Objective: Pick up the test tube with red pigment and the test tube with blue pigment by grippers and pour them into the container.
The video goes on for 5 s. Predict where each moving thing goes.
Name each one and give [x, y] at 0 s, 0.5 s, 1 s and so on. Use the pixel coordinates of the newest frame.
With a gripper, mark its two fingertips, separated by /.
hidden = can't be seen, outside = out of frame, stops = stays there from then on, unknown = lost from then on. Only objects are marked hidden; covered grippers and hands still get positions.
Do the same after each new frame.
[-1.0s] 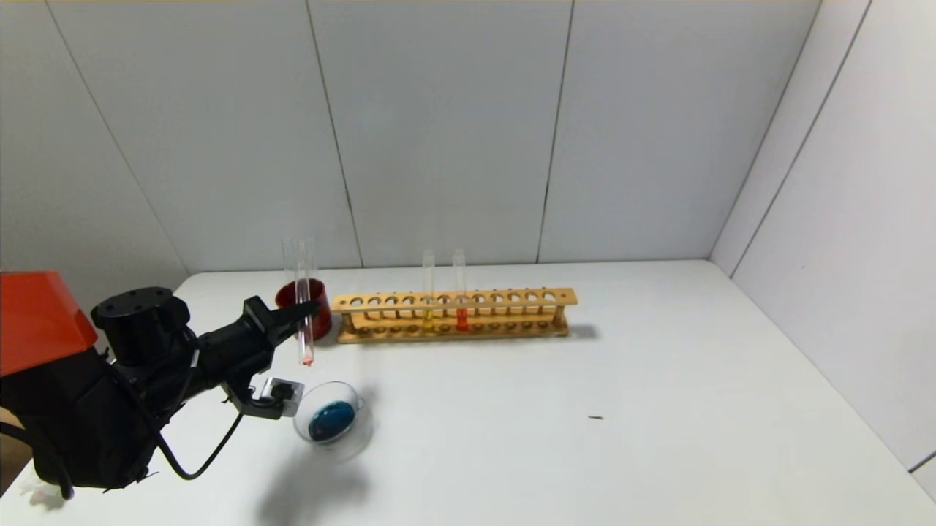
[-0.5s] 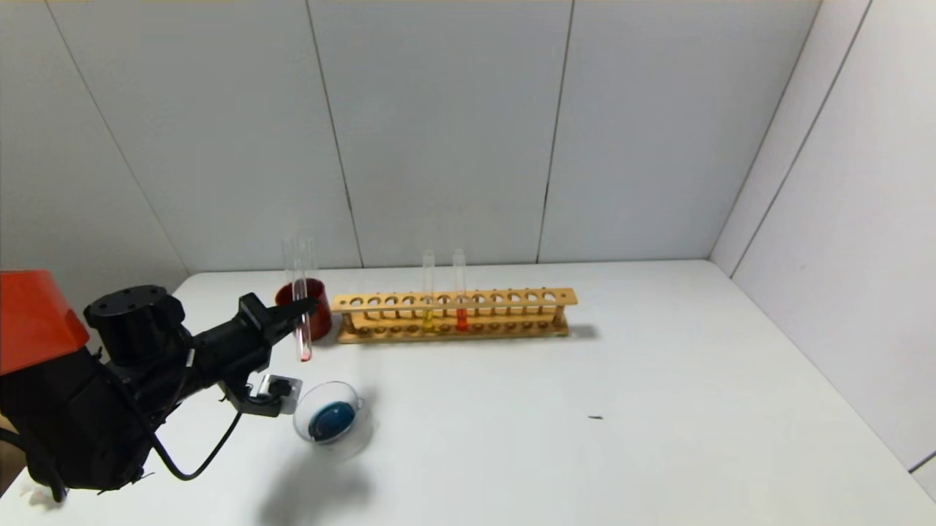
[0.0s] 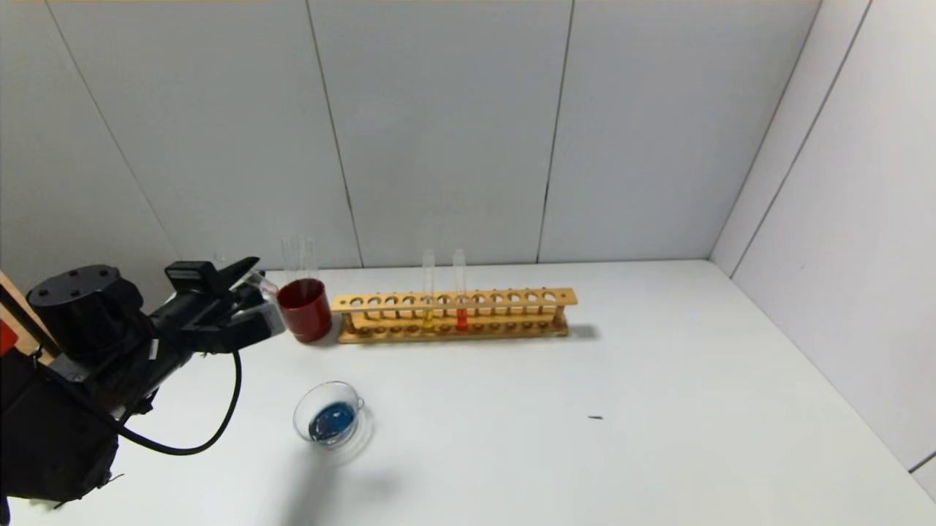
glass test tube with red residue: [243, 273] [203, 244] [200, 245] [205, 233] [220, 222] [247, 222] [269, 239] [281, 259] [288, 276] [292, 280] [296, 284]
robot's left gripper: [254, 262]/[259, 271] [213, 217]/[225, 224] [199, 222]/[211, 225] [206, 218]/[217, 219] [218, 207]/[229, 207] [246, 210]/[255, 210] [271, 222]/[279, 222] [274, 243]/[282, 242] [276, 253]/[283, 252] [274, 261]/[285, 259] [258, 260]/[300, 255]

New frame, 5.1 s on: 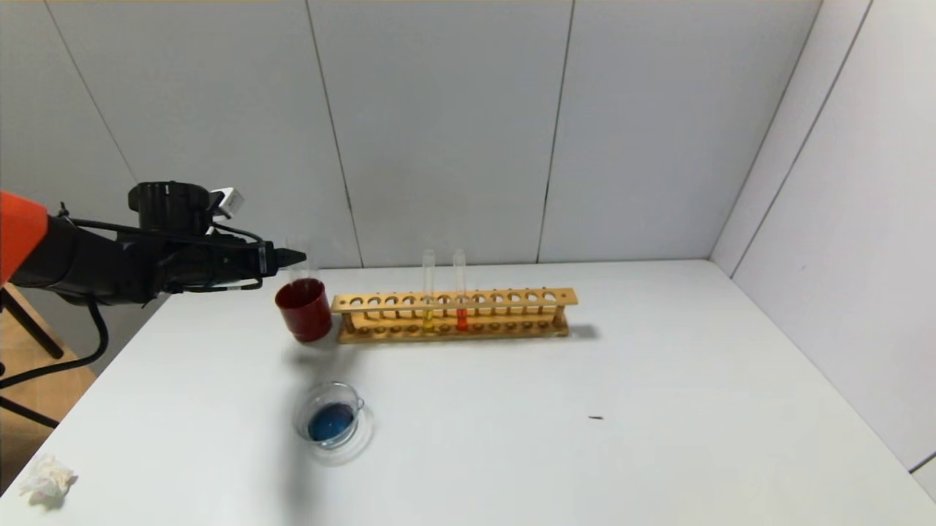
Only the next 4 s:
robot's left gripper: [256, 257]/[301, 251] [227, 211]/[282, 207] [154, 184]/[227, 188] [105, 189]/[190, 205] [32, 251]/[130, 277] outside outside outside outside

